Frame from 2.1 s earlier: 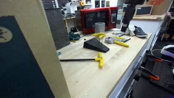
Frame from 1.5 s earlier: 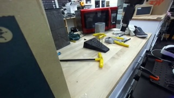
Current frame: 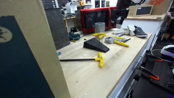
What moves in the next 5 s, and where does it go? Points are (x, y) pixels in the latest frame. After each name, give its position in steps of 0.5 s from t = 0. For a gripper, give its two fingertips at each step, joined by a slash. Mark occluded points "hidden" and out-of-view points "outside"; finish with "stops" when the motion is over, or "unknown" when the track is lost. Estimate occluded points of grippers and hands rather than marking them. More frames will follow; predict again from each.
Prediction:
yellow T-handle hex key: (123, 43) (123, 43) (123, 43) (123, 43) (123, 43) (123, 43) (122, 43) (122, 43) (120, 41) (117, 34) (112, 25)
gripper: (120, 24)/(113, 26) (120, 27)/(113, 29) (121, 28)/(114, 30) (129, 33)/(121, 36) (129, 38)/(122, 40) (129, 42)/(122, 45) (123, 45)/(118, 47) (121, 45)/(119, 46) (121, 44)/(119, 45) (116, 33)/(114, 33) (113, 23)/(111, 22)

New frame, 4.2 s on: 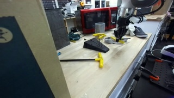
yellow T-handle hex key: (120, 40) (115, 30) (110, 21) (106, 15) (105, 16) (99, 14) (95, 6) (93, 2) (91, 5) (93, 12) (95, 18)
gripper: (119, 41)/(117, 42) (115, 28)/(113, 28) (110, 18)/(108, 17) (102, 14)/(100, 13) (102, 15)/(100, 14) (95, 11)/(93, 10) outside outside (89, 1)/outside (91, 7)/(89, 5) (93, 12)/(91, 10)

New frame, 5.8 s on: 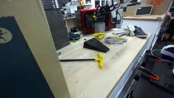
yellow T-handle hex key: (97, 23) (98, 25) (99, 24) (99, 25) (100, 27) stops
gripper: (94, 19)/(93, 16) (96, 22)/(95, 20) (99, 22)/(96, 17) (102, 5)/outside outside outside outside outside (100, 7)/(92, 2) (98, 8)/(90, 3) (99, 10)/(91, 5)

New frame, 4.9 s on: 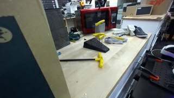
yellow T-handle hex key: (100, 27) (100, 27) (100, 27) (100, 27) (100, 27) (99, 27) (99, 24) (98, 21) (97, 18) (92, 11) (88, 4)
gripper: (98, 9)/(90, 4) (101, 14)/(94, 9) (101, 19)/(94, 15) (101, 21)/(94, 16) (102, 21)/(95, 17) (101, 23)/(96, 20) (99, 22)/(97, 21) (99, 21)/(97, 20) (98, 12)/(96, 11) outside outside

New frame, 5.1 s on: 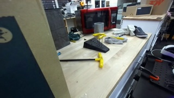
yellow T-handle hex key: (87, 2) (84, 8) (85, 15) (87, 22) (87, 24) (87, 26) (88, 26) (88, 26) (90, 27) (92, 28) (92, 28)
gripper: outside (85, 1)/outside (86, 9)/(84, 7) (88, 16)/(86, 14) (89, 18)/(86, 16) (88, 20)/(86, 19) (88, 19)/(86, 18) (88, 16)/(85, 14) (92, 20)/(90, 19) (94, 21)/(91, 20) (92, 21)/(90, 19)

